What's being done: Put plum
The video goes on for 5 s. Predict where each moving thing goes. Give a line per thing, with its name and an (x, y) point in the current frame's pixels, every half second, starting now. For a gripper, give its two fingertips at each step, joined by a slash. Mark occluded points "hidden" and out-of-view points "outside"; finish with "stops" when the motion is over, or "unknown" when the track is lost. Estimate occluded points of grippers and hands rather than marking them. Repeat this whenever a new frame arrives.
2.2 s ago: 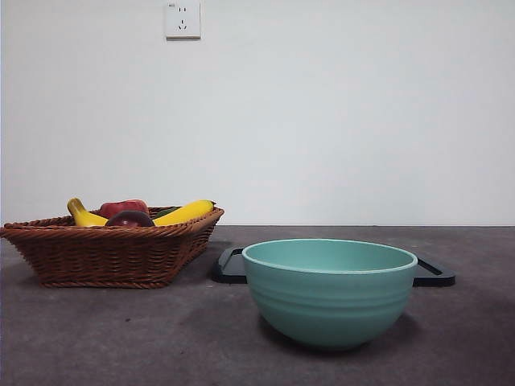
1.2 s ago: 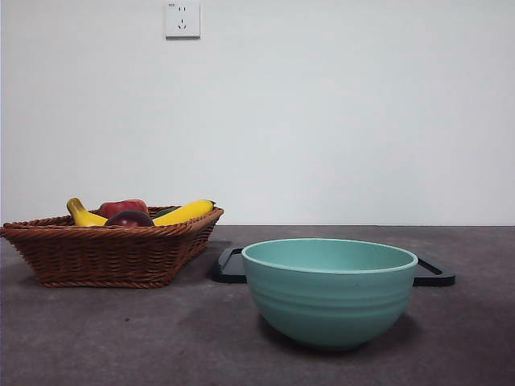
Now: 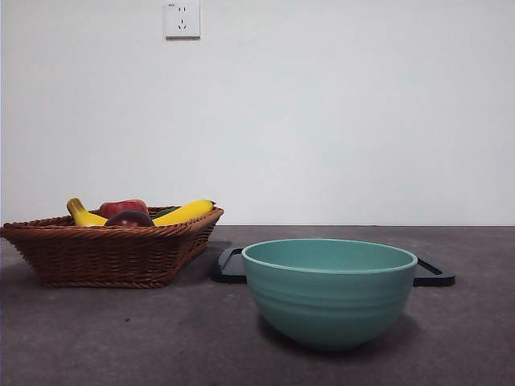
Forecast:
dark red plum: (130, 232) (130, 232) (130, 232) (130, 232) (130, 232) (130, 232) (130, 231) (133, 223) (159, 148) (231, 130) (306, 218)
left gripper: outside outside outside outside (57, 112)/(120, 83) (99, 212)/(160, 199) (104, 230)/(157, 223) (108, 226)/(153, 222) (131, 153)/(172, 139) (198, 135)/(244, 115) (268, 218)/(321, 207)

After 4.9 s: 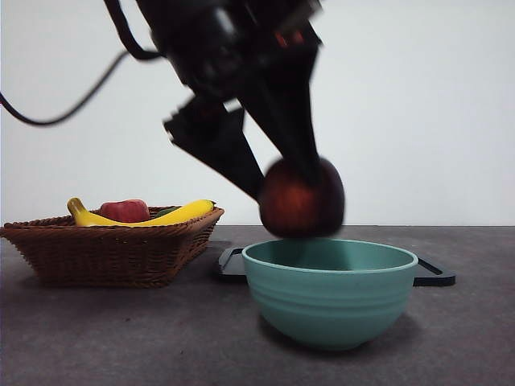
dark red plum: (302, 198) (317, 269) (319, 276) (320, 277) (320, 277) (320, 277) (320, 277) (321, 277) (318, 255) (302, 171) (315, 212)
teal bowl: (330, 292) (328, 292) (328, 293) (328, 293) (328, 293) (328, 293) (328, 293) (329, 293) (325, 270) (307, 181) (318, 220)
left gripper: (264, 199)/(317, 182) (278, 263)/(333, 268) (285, 265)/(352, 278) (231, 76)/(286, 39) (72, 37)/(114, 1) (48, 87)/(84, 3) (55, 82)/(88, 0) stops
right gripper: outside outside outside outside outside outside (439, 115)/(490, 164) (371, 239)/(411, 254) (369, 248)/(383, 252) (349, 168)/(359, 173) (353, 206)/(363, 209)

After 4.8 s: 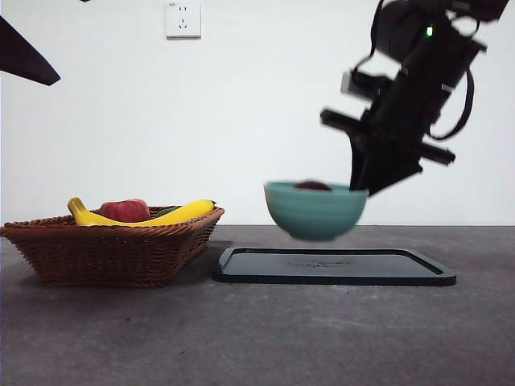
dark red plum: (312, 202) (319, 229) (321, 235) stops
teal bowl: (315, 210) (323, 237) (324, 243) stops
left gripper: (57, 80)/(89, 0) (57, 80)/(89, 0) (57, 80)/(89, 0) (57, 80)/(89, 0) (57, 80)/(89, 0) (57, 80)/(89, 0) (112, 73)/(155, 3) (199, 95)/(249, 47) (275, 163)/(326, 141) (298, 219)/(351, 216) (304, 232)/(345, 230)
right gripper: (352, 196)/(360, 199) (354, 223)/(368, 226) (366, 152)/(387, 159) (440, 28)/(465, 42) (501, 48)/(510, 87) (506, 56)/(513, 101) stops

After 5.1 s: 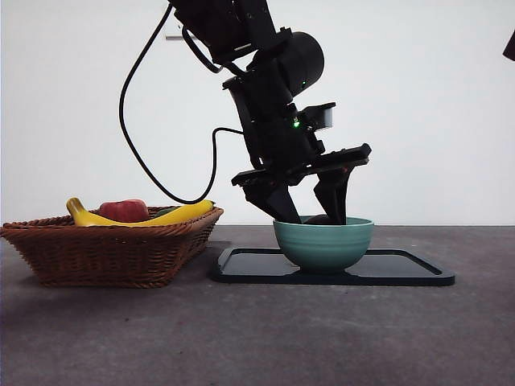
dark red plum: (323, 235) (327, 204) (239, 55) hidden (104, 138) (115, 212) (121, 231) stops
left gripper: (304, 233)/(344, 231) (307, 202)/(345, 199) outside outside (76, 130)/(117, 122) (94, 207)/(134, 208) (95, 225)/(140, 228) (84, 169)/(136, 162) (70, 67)/(114, 15) (57, 57)/(95, 5) (51, 52)/(85, 0)
right gripper: (504, 55)/(513, 101) (504, 55)/(513, 100) (507, 47)/(513, 92) (508, 43)/(513, 88) (512, 38)/(513, 83) (513, 37)/(513, 82) (513, 37)/(513, 82) (511, 37)/(513, 82) (507, 35)/(513, 80) (487, 34)/(512, 70) (424, 60)/(463, 87)

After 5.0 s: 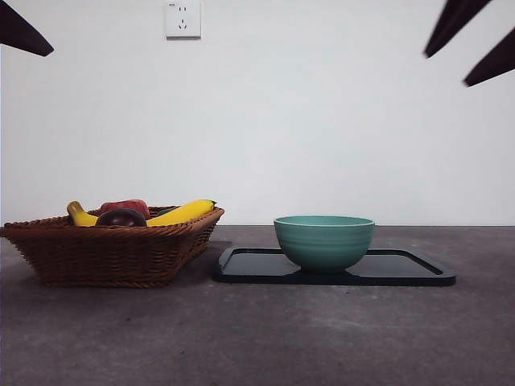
teal bowl: (324, 243) (324, 243) (324, 240) (327, 168) (362, 37) (335, 187) (319, 291) stops
left gripper: (51, 52)/(85, 0) (51, 52)/(85, 0) (51, 52)/(85, 0) (51, 52)/(85, 0) (51, 52)/(85, 0) (51, 52)/(85, 0) (51, 52)/(85, 0) (51, 52)/(85, 0) (51, 52)/(85, 0) (52, 50)/(83, 0) (59, 32)/(72, 1)
right gripper: (426, 55)/(466, 84) (359, 154)/(394, 166) (349, 228)/(380, 237) (363, 160)/(371, 164) (412, 36)/(424, 40) (379, 167)/(399, 172) (360, 272)/(381, 272) (349, 246)/(391, 250) (368, 69)/(405, 88) (445, 0)/(472, 29) (454, 0)/(465, 17)

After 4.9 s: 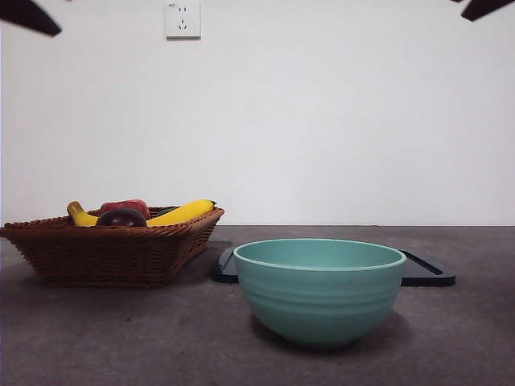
left gripper: (59, 33)/(72, 0) (63, 22)/(71, 9) (49, 3)/(55, 0) outside outside outside outside outside outside outside outside
right gripper: (455, 0)/(466, 18) (449, 2)/(457, 10) (447, 2)/(455, 8) (447, 2)/(455, 8) (447, 2)/(455, 8) (447, 2)/(455, 8) (452, 1)/(459, 3) outside outside outside outside

